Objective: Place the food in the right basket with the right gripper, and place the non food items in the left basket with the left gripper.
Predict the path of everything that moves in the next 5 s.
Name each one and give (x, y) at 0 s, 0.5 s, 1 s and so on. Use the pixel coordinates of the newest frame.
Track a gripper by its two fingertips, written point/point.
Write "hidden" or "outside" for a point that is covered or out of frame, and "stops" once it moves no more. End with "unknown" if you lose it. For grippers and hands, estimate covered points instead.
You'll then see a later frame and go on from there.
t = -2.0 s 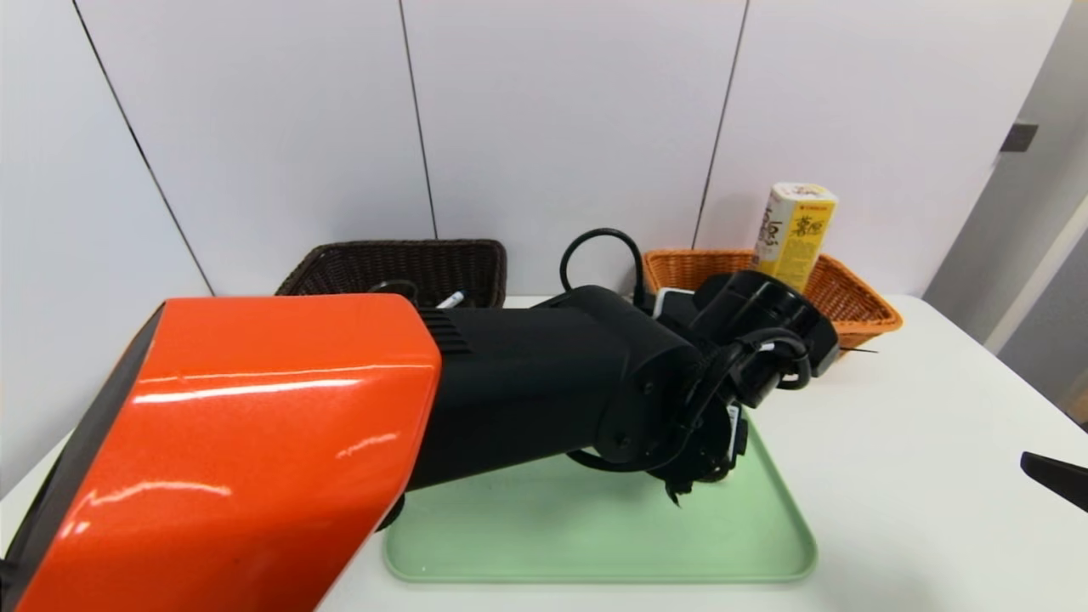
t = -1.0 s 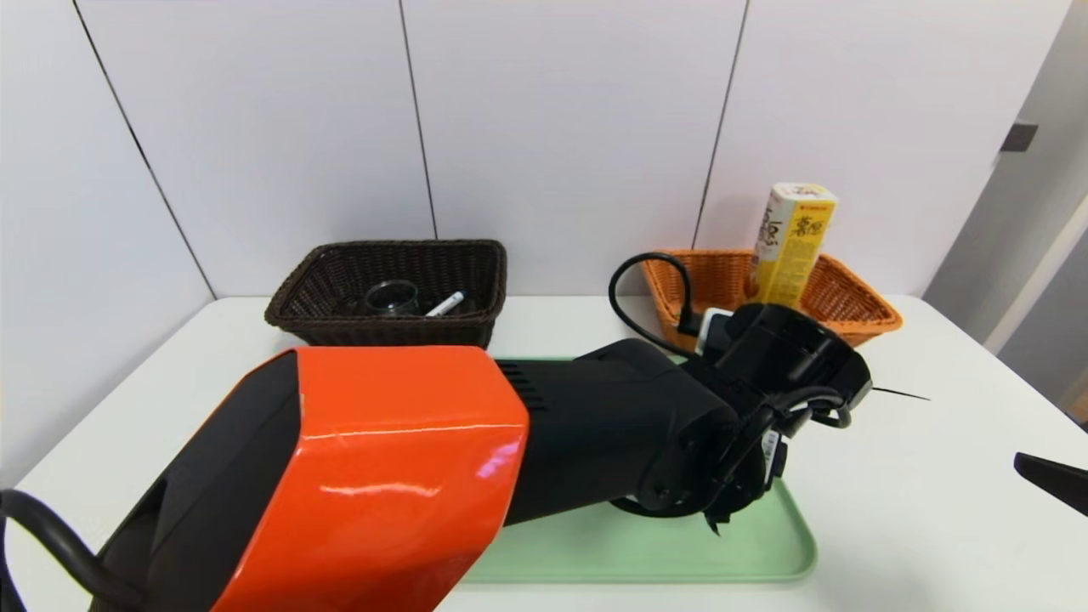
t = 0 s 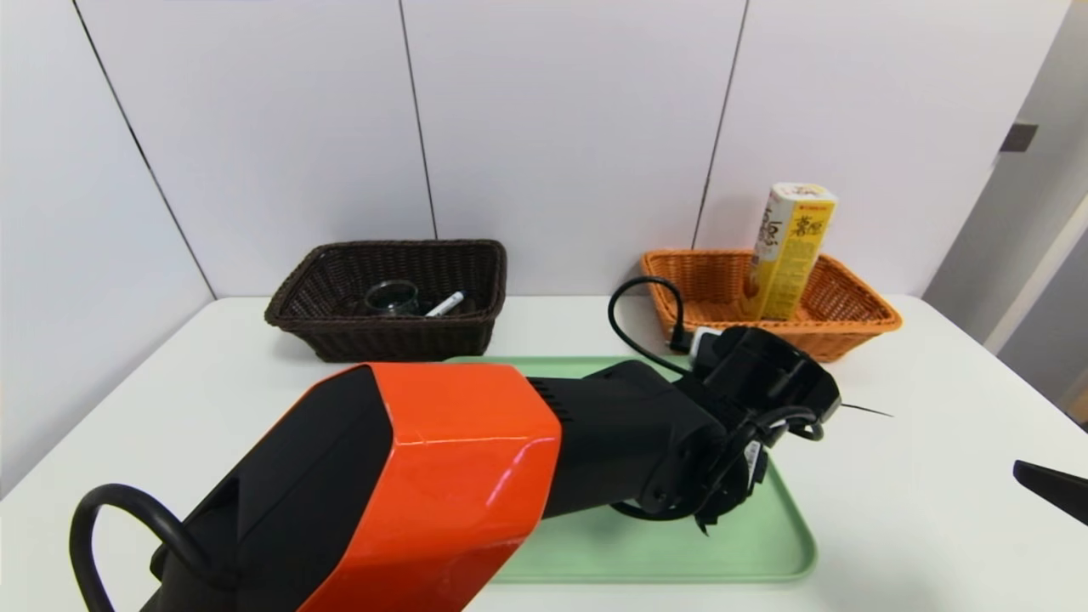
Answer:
white soap bar: hidden hidden hidden hidden hidden hidden hidden (450, 260) (422, 275) (434, 288) (444, 296)
left gripper: (685, 490)/(700, 428) (683, 481)/(694, 432) (682, 477)/(691, 437) (682, 476)/(690, 439) (676, 464)/(684, 427) (636, 420)/(646, 387) (542, 334)/(554, 308) (454, 267)/(469, 248) (426, 280)/(439, 263) (437, 293)/(451, 276) (439, 298)/(458, 279)

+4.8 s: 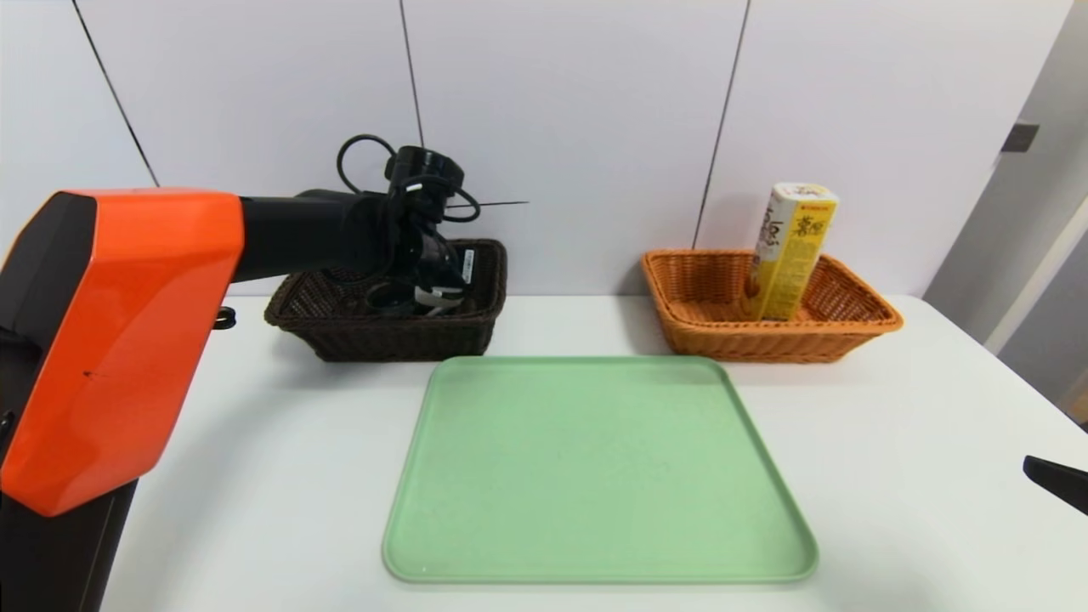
left gripper: (442, 299)/(456, 282) (434, 296)/(463, 275) (400, 271)/(454, 247) (323, 261)/(402, 236) (197, 364)/(297, 313) (60, 493)/(179, 410) (6, 598)/(51, 519) outside outside outside outside
right gripper: (1023, 464)/(1086, 539) (1023, 464)/(1086, 539) (1023, 461)/(1086, 536) (1043, 441)/(1086, 516) outside outside outside outside outside outside outside

